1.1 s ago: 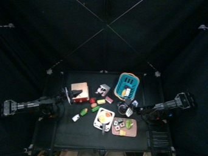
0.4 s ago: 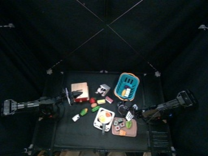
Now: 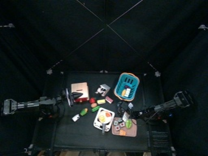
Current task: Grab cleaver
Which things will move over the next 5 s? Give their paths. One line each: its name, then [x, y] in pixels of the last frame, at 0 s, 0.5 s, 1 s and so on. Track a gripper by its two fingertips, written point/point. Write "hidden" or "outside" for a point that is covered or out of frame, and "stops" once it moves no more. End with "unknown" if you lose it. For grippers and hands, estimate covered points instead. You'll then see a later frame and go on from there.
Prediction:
robot's left gripper: [82, 94]/[82, 96] [86, 92]/[87, 97] [94, 89]/[96, 94] [98, 87]/[101, 91] [99, 85]/[101, 90] [100, 85]/[102, 88] [100, 85]/[101, 88] [99, 85]/[101, 87] [98, 86]/[99, 88] [98, 85]/[99, 87] [99, 83]/[100, 86]
robot's right gripper: [116, 114]/[119, 107] [112, 105]/[115, 98] [112, 100]/[115, 94] stops

